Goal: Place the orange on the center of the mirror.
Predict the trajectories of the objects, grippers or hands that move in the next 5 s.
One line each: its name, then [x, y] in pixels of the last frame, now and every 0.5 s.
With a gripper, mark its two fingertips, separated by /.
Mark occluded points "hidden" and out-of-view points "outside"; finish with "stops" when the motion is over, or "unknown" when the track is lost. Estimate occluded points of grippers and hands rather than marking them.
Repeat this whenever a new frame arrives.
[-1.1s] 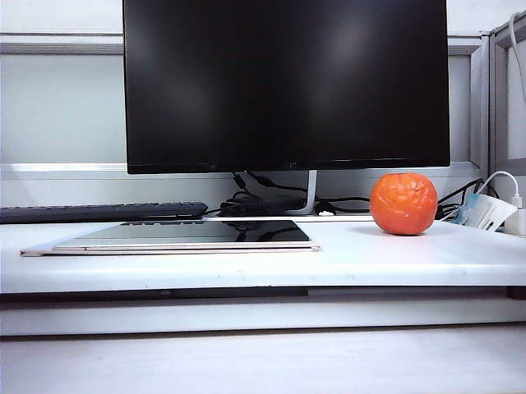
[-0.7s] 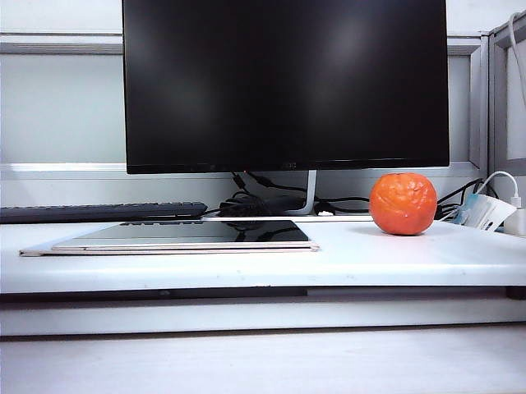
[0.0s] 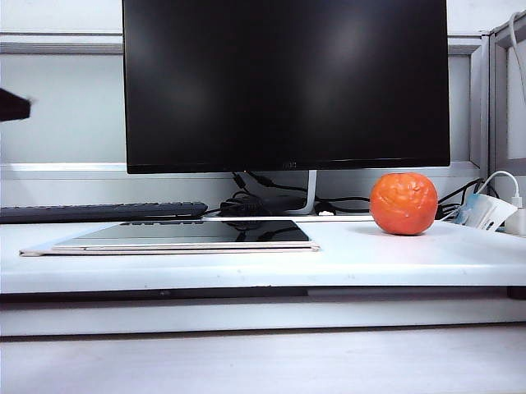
orange: [404, 204] [404, 204] [404, 204] [404, 204] [399, 195] [343, 181] [239, 171] [194, 196] [194, 199] [200, 199] [201, 199]
robot's left gripper: [36, 111]/[36, 111] [43, 107]/[43, 107] [42, 108]/[42, 108] [42, 108]/[42, 108] [42, 108]/[42, 108] [9, 121]/[9, 121] outside stops
robot's right gripper: outside outside [441, 111]/[501, 126] [370, 162]/[421, 172] [367, 204]/[421, 208] [301, 158]/[337, 172] [207, 161]/[246, 174] [162, 191]/[205, 203] [164, 196]/[207, 205] [164, 202]/[218, 210] [163, 144]/[219, 159]

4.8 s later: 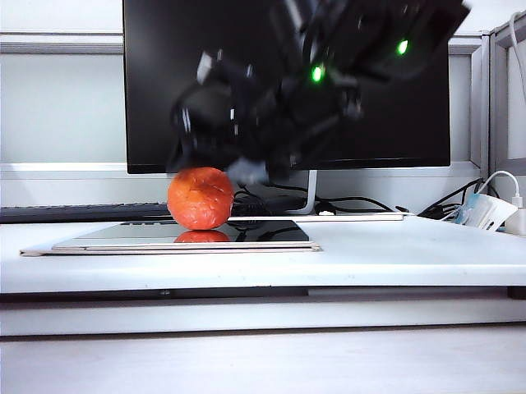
robot's right gripper: [163, 173]/[219, 184] [182, 27]/[198, 37] outside outside outside outside outside outside outside outside outside

